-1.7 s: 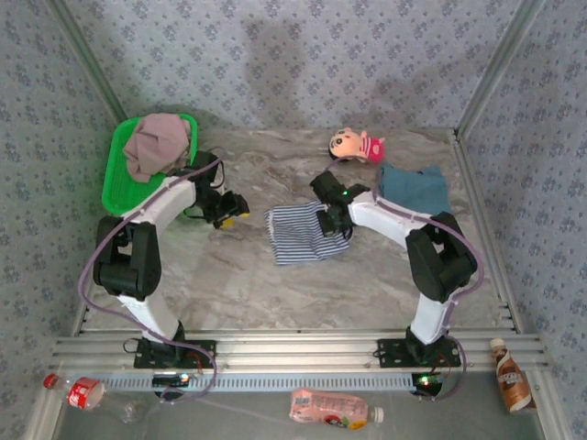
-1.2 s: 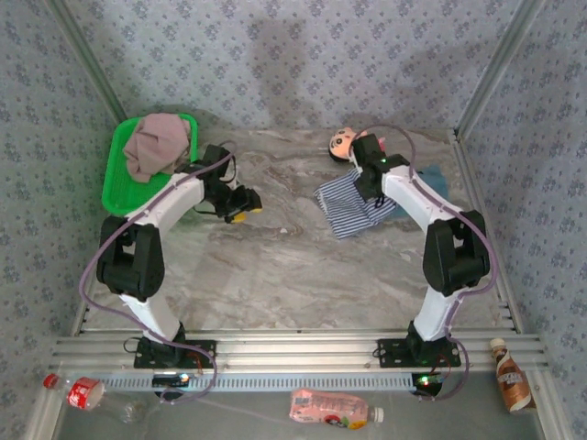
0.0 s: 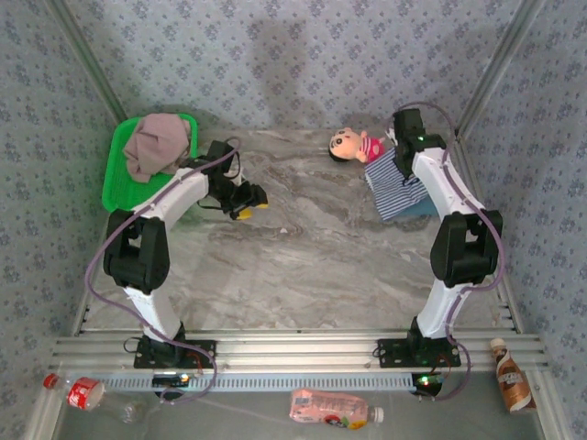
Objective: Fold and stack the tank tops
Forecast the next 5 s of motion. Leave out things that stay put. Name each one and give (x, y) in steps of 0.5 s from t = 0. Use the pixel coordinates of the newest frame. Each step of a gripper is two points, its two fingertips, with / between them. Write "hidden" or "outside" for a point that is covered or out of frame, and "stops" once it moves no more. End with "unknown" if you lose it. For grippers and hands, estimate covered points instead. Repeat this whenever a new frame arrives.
blue and white striped tank top: (400, 184) (406, 185) (411, 186) (416, 187) stops
pink tank top: (157, 146) (157, 146) (157, 146) (157, 146) (157, 146) (157, 146) (158, 146) (161, 147) (172, 159) (220, 187) (272, 219)
robot's left gripper: (252, 215)/(266, 207) (253, 213)/(267, 205) (254, 213)/(267, 204) (248, 211)/(262, 203) (178, 200)/(195, 191) (140, 178)/(159, 170) (152, 161)/(169, 152) (169, 161)/(169, 161) (168, 129)/(168, 129) (212, 126)/(212, 126) (271, 200)/(271, 200)
robot's right gripper: (422, 163)/(423, 162) (433, 161)/(434, 161) (441, 175)/(445, 174) (439, 172)/(456, 166) (390, 174)/(414, 169) (309, 205)/(337, 194) (296, 208)/(323, 197) (300, 203)/(328, 194) (308, 192)/(336, 183) (315, 198)/(343, 188) (325, 215)/(350, 203)

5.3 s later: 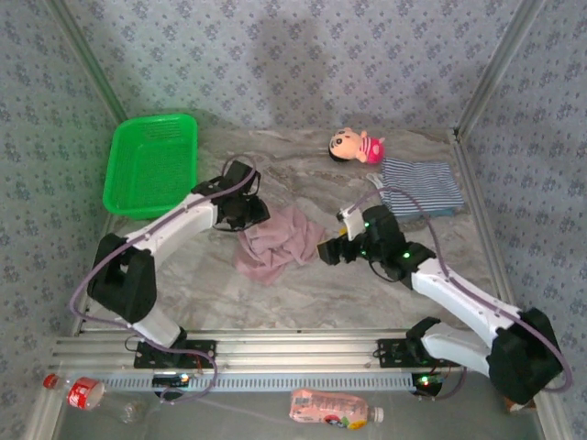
pink tank top: (277, 241) (276, 241) (274, 241) (306, 226) (334, 210) (316, 207) (323, 197) (341, 191) (323, 203) (304, 216) (297, 221)
robot's left gripper: (255, 221)/(264, 217) (233, 243)/(250, 237) (258, 278)/(274, 273) (268, 254)/(268, 254) (249, 197)/(249, 197) (226, 274)/(226, 274) (271, 260)/(271, 260) (257, 266)/(257, 266) (223, 272)/(230, 267) (235, 265)/(251, 262) (238, 271)/(252, 272)
robot's right gripper: (319, 246)/(339, 233) (298, 264)/(311, 251) (308, 250)/(309, 249) (327, 224)/(327, 223) (392, 148)/(393, 148) (382, 130)/(383, 130) (365, 125)/(366, 125) (343, 116)/(343, 116) (291, 169)/(295, 167) (326, 184)/(343, 179) (329, 236)/(344, 230)

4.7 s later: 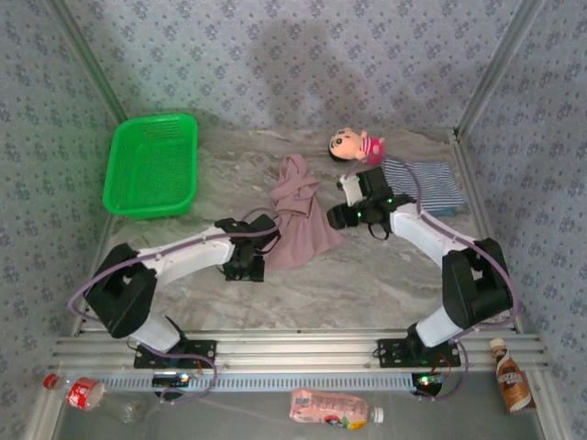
pink tank top: (297, 221) (297, 221) (296, 223) (293, 227) (291, 230) (299, 241) (302, 246) (302, 246) (302, 245) (301, 233) (296, 204)
robot's left gripper: (239, 276)/(254, 277) (235, 269)/(248, 271) (229, 272)/(234, 273) (220, 266)/(220, 266) (208, 265)/(208, 265) (218, 268)/(219, 268) (219, 269)/(231, 267) (219, 282)/(229, 281) (222, 277)/(224, 277) (216, 249)/(216, 249) (209, 165)/(209, 165)
robot's right gripper: (331, 217)/(347, 212) (325, 237)/(340, 231) (336, 238)/(345, 235) (341, 238)/(342, 238) (348, 221)/(349, 220) (359, 243)/(360, 243) (360, 249)/(361, 249) (361, 253)/(361, 253) (361, 253)/(361, 253) (363, 243)/(364, 243) (388, 166)/(388, 166)

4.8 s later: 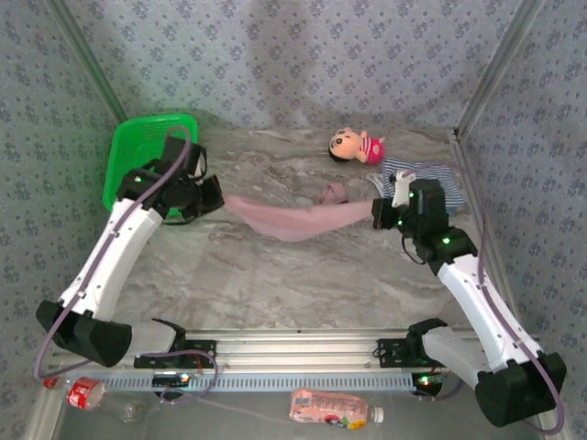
pink tank top: (299, 216) (292, 185) (285, 154) (274, 110) (267, 167) (266, 233) (274, 241) (275, 244) (275, 244) (286, 248) (299, 252)
robot's left gripper: (218, 203)/(219, 203) (176, 112)/(176, 112) (185, 84)/(185, 84) (165, 48)/(165, 48) (190, 205)/(190, 205) (196, 298)/(196, 298) (202, 314)/(203, 314) (190, 317)/(201, 307) (225, 259)/(237, 253) (231, 257)/(243, 252) (253, 280)/(265, 274)
robot's right gripper: (374, 203)/(375, 203) (410, 114)/(411, 114) (372, 73)/(372, 73) (358, 34)/(359, 34) (345, 185)/(345, 185) (350, 272)/(350, 272) (357, 288)/(358, 288) (356, 283)/(367, 281) (315, 275)/(327, 271) (319, 266)/(332, 263) (343, 250)/(356, 249)

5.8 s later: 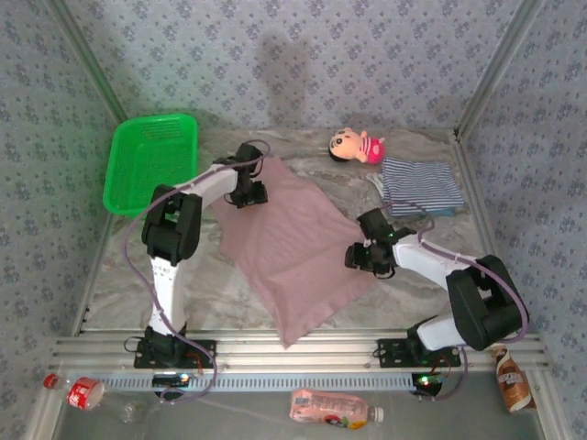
pink tank top: (293, 249) (295, 254) (296, 259) (293, 256) (290, 253) (287, 250) (284, 247) (284, 247) (283, 247) (283, 246) (282, 240)
robot's left gripper: (249, 204)/(261, 202) (225, 236)/(238, 233) (217, 254)/(230, 249) (244, 218)/(256, 214) (236, 208)/(248, 204) (234, 203)/(248, 200) (227, 276)/(242, 270) (230, 304)/(243, 294) (239, 300)/(243, 296) (239, 292)/(241, 291) (243, 272)/(245, 270)
robot's right gripper: (351, 263)/(368, 266) (360, 239)/(377, 242) (353, 223)/(370, 223) (347, 230)/(365, 231) (332, 246)/(350, 245) (341, 275)/(359, 272) (348, 305)/(365, 299) (351, 316)/(367, 308) (354, 314)/(359, 311) (357, 311)/(358, 310) (354, 293)/(355, 293)

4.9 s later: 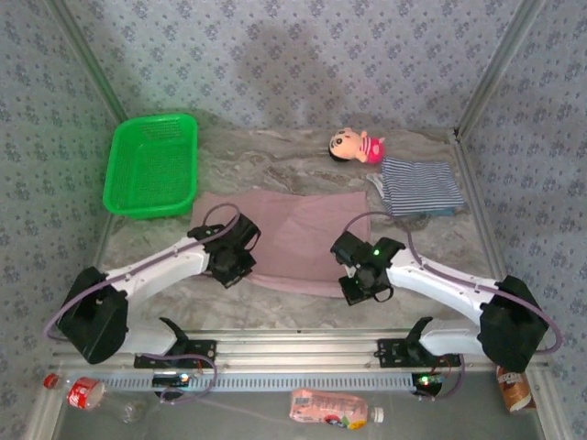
robot's left gripper: (242, 276)/(244, 274) (242, 266)/(244, 265) (242, 262)/(246, 260) (244, 256)/(249, 253) (236, 246)/(248, 241) (196, 279)/(209, 273) (184, 274)/(196, 270) (180, 258)/(192, 254) (175, 256)/(189, 251) (199, 250)/(212, 246) (208, 262)/(221, 259)
robot's right gripper: (355, 296)/(355, 296) (356, 285)/(357, 285) (354, 276)/(356, 276) (358, 266)/(365, 265) (362, 251)/(375, 250) (345, 264)/(358, 263) (340, 267)/(354, 267) (344, 271)/(357, 270) (334, 275)/(347, 273) (328, 278)/(340, 276) (346, 288)/(360, 287)

